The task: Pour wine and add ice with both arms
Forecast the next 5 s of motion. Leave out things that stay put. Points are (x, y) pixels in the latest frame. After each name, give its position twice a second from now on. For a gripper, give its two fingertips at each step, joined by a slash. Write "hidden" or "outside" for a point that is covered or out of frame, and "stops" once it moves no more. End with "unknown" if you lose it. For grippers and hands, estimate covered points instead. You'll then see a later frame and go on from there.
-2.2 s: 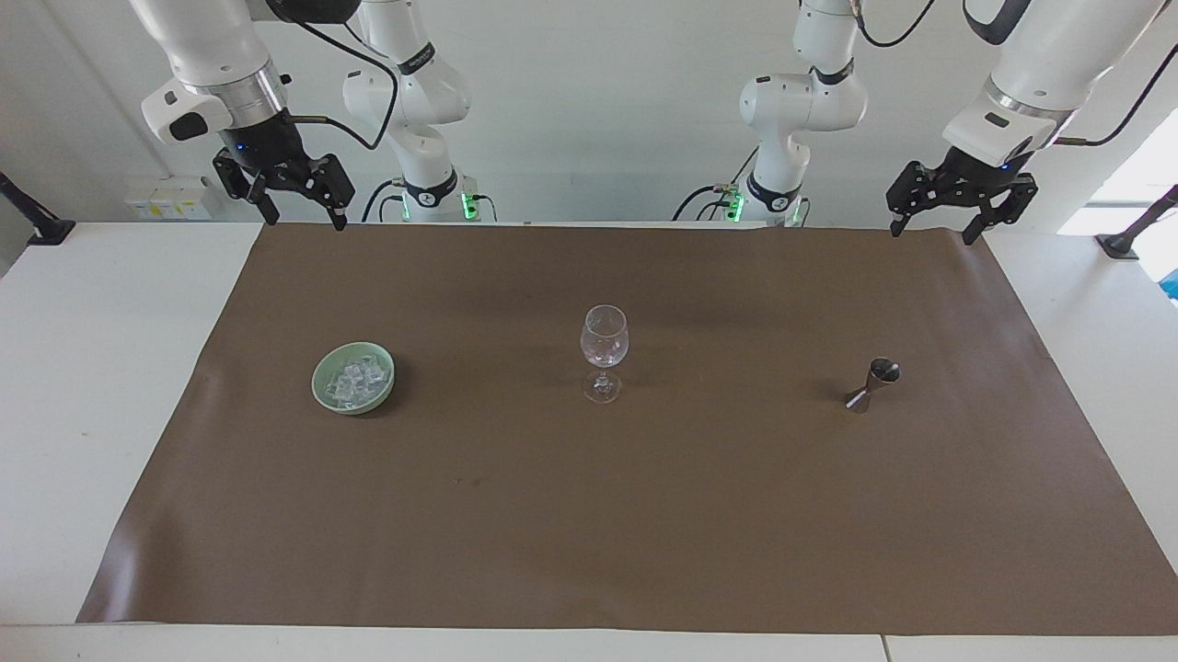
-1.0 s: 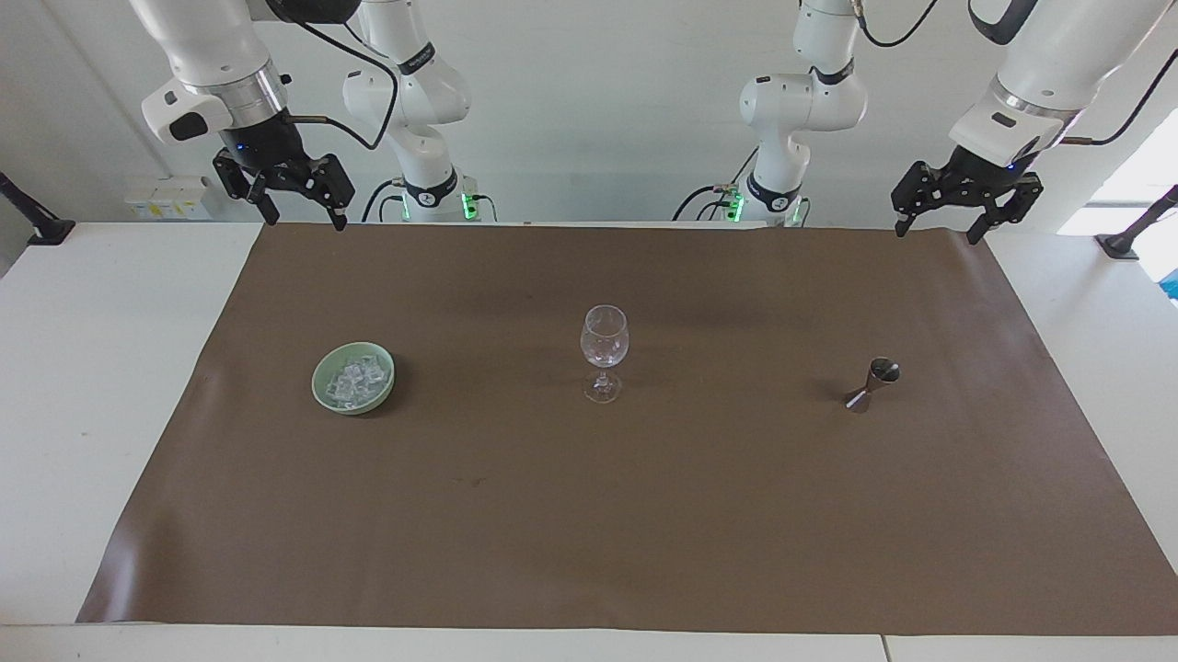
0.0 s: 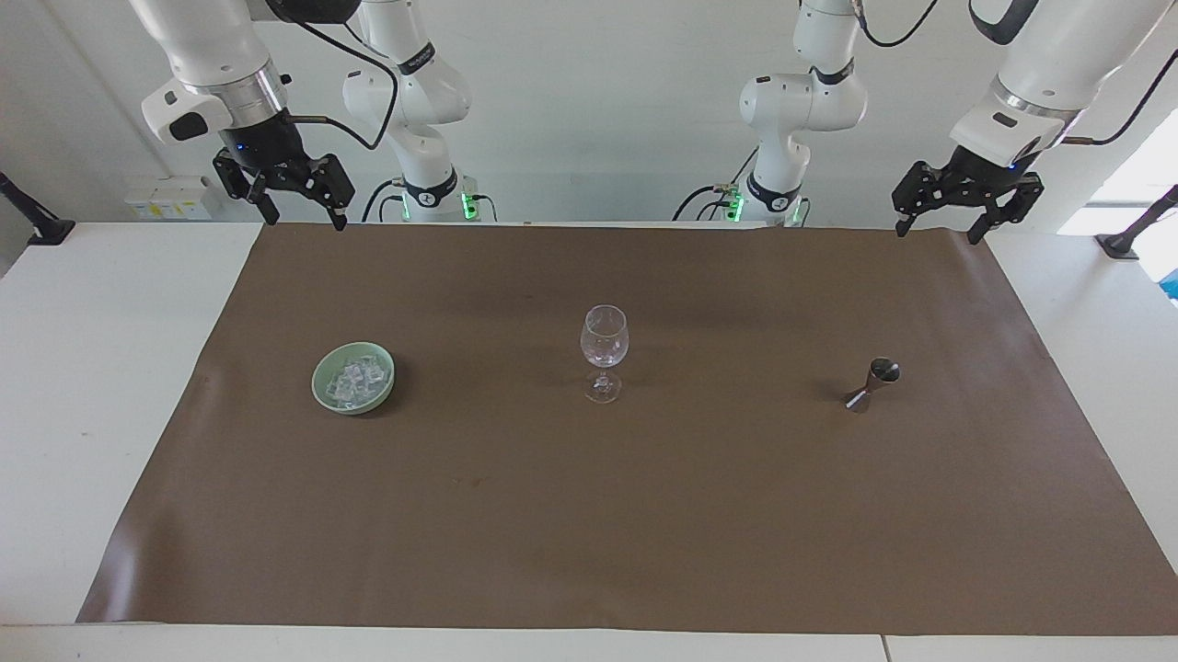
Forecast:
robot's left gripper: (905, 232)/(971, 238) (905, 232)/(971, 238) (905, 232)/(971, 238) (906, 232)/(972, 238) (910, 232)/(976, 237) (923, 238)/(979, 240) (930, 261)/(969, 258) (923, 281)/(942, 266) (918, 290)/(919, 266) (904, 285)/(898, 257) (929, 294)/(920, 265)

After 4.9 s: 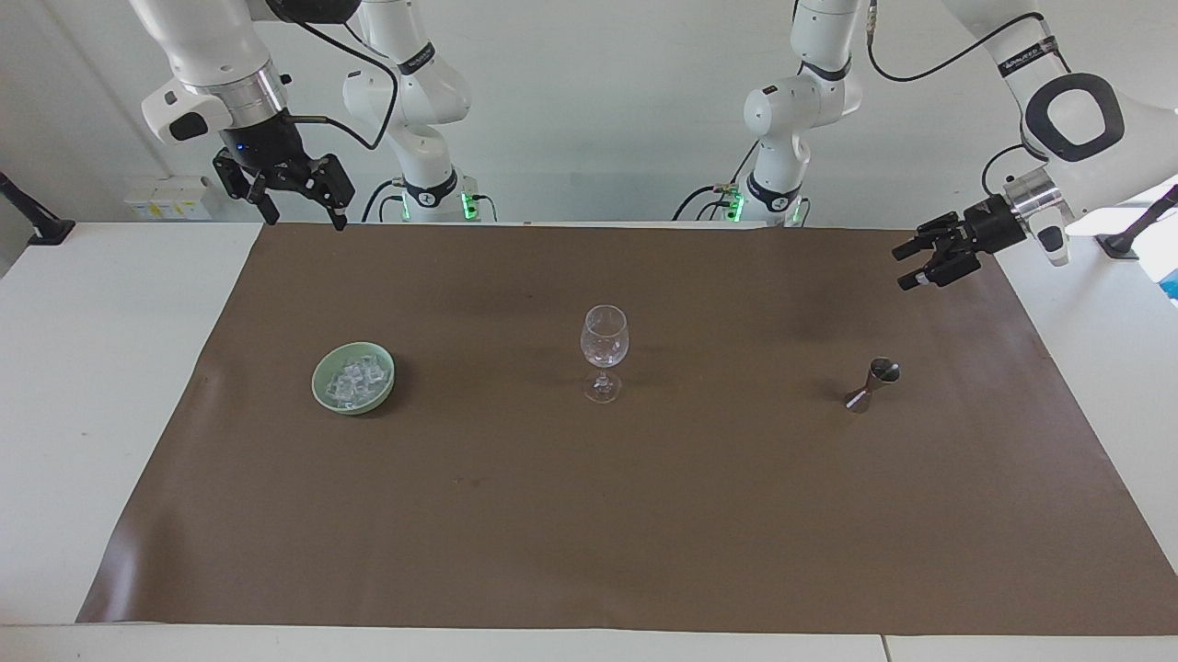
robot's left gripper: (922, 291)/(914, 262) (934, 309)/(921, 276) (926, 335)/(910, 298) (945, 350)/(924, 311) (941, 368)/(916, 328) (935, 386)/(909, 345) (925, 400)/(898, 358) (911, 408)/(885, 365) (899, 412)/(874, 370) (886, 414)/(862, 372) (879, 412)/(855, 371)

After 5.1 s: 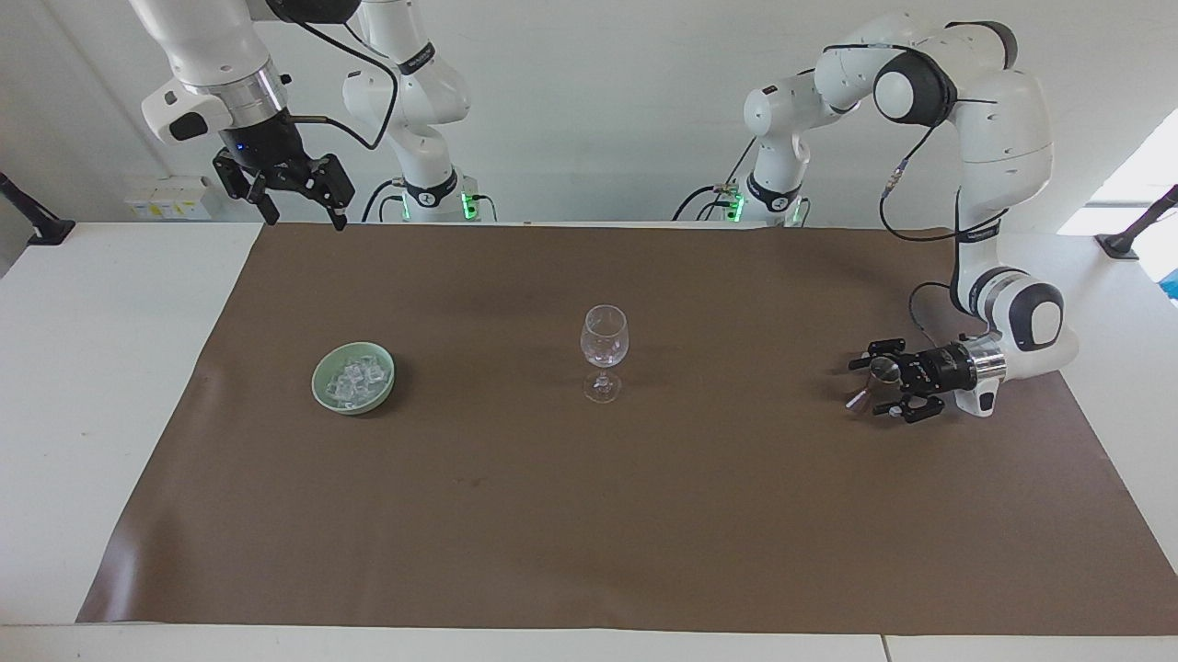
metal jigger: (872, 384) (872, 384) (872, 384) (870, 382) (869, 381) (867, 379) (851, 373) (826, 363) (799, 351) (760, 340) (709, 331)
robot's left gripper: (877, 411)/(854, 370) (875, 406)/(853, 366) (875, 405)/(853, 368) (865, 397)/(854, 378) (862, 392)/(857, 383) (861, 393)/(856, 383) (852, 390)/(848, 380) (814, 376)/(810, 366) (786, 362)/(784, 352) (738, 350)/(736, 339) (701, 344)/(699, 333)

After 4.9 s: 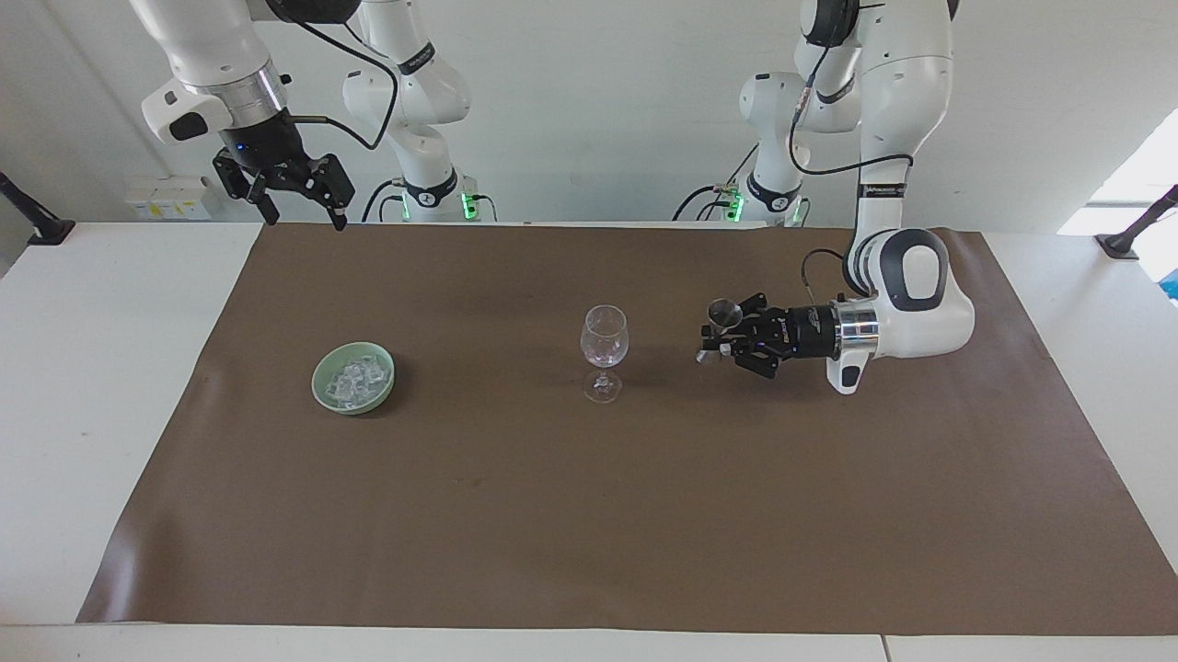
metal jigger: (716, 333) (689, 327) (675, 327) (664, 329) (661, 331) (656, 329) (651, 327) (650, 325) stops
robot's left gripper: (710, 346)/(709, 335) (681, 340)/(679, 329) (669, 341)/(668, 330) (659, 347)/(657, 336) (655, 348)/(654, 338) (649, 346)/(648, 336) (650, 344)/(649, 334) (649, 341)/(648, 332) (650, 341)/(650, 331) (649, 332)/(649, 322) (661, 330)/(661, 320)

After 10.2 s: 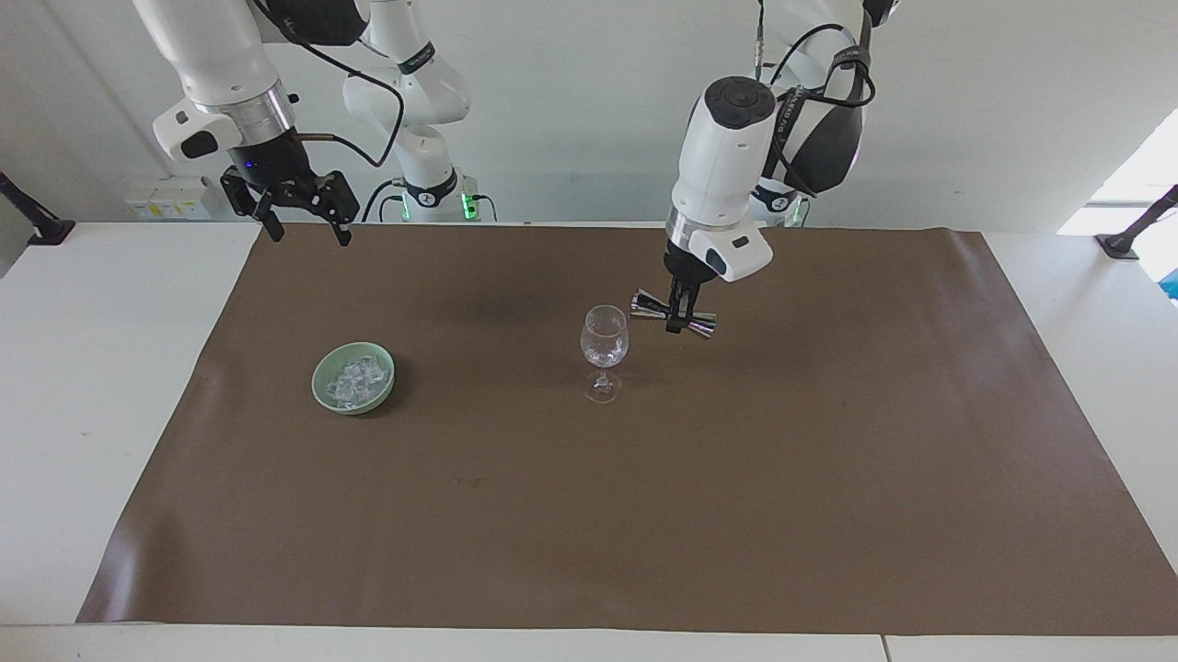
metal jigger: (674, 316) (703, 320) (725, 325) (753, 326) (784, 330) (804, 336) (821, 341) (834, 346) (846, 355) (855, 367) (856, 371)
robot's left gripper: (673, 331)/(674, 321) (695, 333)/(696, 323) (734, 344)/(734, 333) (764, 345)/(763, 335) (786, 349)/(784, 340) (802, 351)/(799, 342) (813, 356)/(809, 347) (826, 359)/(821, 350) (839, 368)/(834, 359) (849, 385)/(844, 375) (848, 389)/(842, 379)
robot's right gripper: (279, 231)/(342, 236) (299, 284)/(360, 282) (308, 323)/(368, 315) (310, 364)/(367, 354) (321, 375)/(374, 364) (331, 374)/(373, 365) (336, 374)/(370, 367) (341, 374)/(365, 369) (347, 373)/(360, 370) (339, 368)/(352, 366) (356, 341)/(369, 339)

